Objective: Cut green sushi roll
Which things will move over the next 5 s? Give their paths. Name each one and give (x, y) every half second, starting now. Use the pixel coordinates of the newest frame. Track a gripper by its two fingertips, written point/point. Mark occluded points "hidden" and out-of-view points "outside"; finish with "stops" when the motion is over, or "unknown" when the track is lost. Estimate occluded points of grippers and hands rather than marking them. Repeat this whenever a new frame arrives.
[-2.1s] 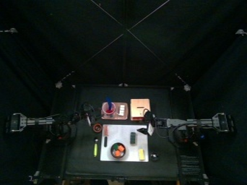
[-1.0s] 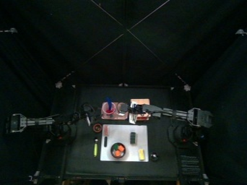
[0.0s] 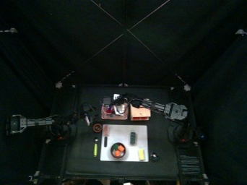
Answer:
red plastic knife: (110, 111) (111, 112) (112, 107) (115, 109) (120, 118) (123, 124) (126, 126) (127, 125) (128, 125) (130, 129) (133, 132)
left gripper: (98, 115)/(96, 110) (98, 115)/(96, 110) (99, 115)/(96, 110) (104, 117)/(101, 111) (112, 121)/(109, 114) (117, 124)/(114, 117) (120, 127)/(118, 120) (122, 131)/(120, 124) (121, 131)/(120, 126) (120, 131)/(120, 129) (123, 132)/(123, 131)
right gripper: (111, 112)/(112, 106) (112, 111)/(112, 108) (113, 106)/(113, 104) (117, 108)/(117, 106) (122, 117)/(122, 115) (126, 123)/(125, 121) (128, 126)/(127, 124) (129, 125)/(128, 123) (130, 125)/(130, 123) (132, 129)/(132, 127) (136, 133)/(136, 131)

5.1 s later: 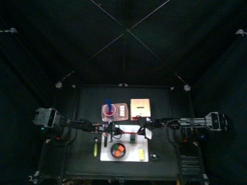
red plastic knife: (134, 133) (134, 133) (135, 133) (137, 133) (139, 134) (139, 135) (139, 135) (139, 135) (137, 133) (136, 132) (136, 132)
left gripper: (124, 133)/(124, 131) (125, 133)/(125, 131) (125, 133)/(125, 132) (128, 133)/(128, 132) (130, 133)/(130, 132) (130, 134)/(130, 132) (130, 134)/(130, 132) (130, 134)/(130, 132) (129, 134)/(129, 132) (128, 133)/(128, 131) (128, 132)/(128, 131)
right gripper: (137, 134)/(137, 132) (139, 134)/(139, 132) (140, 134)/(140, 133) (142, 135)/(142, 133) (144, 135)/(144, 134) (143, 136)/(143, 135) (143, 137)/(143, 135) (143, 136)/(143, 135) (142, 135)/(142, 133) (140, 133)/(140, 132) (140, 133)/(140, 131)

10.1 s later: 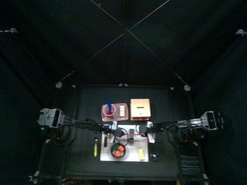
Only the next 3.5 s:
red plastic knife: (137, 134) (139, 133) (145, 131) (150, 130) stops
left gripper: (126, 135)/(126, 133) (124, 132)/(124, 129) (124, 131)/(123, 126) (123, 130)/(122, 125) (122, 129)/(121, 123) (121, 129)/(120, 123) (119, 128)/(117, 122) (115, 126)/(114, 119)
right gripper: (140, 136)/(140, 134) (143, 134)/(143, 132) (152, 132)/(152, 130) (157, 131)/(157, 126) (157, 131)/(155, 121) (156, 133)/(154, 118) (147, 129)/(148, 119) (138, 128)/(138, 119)

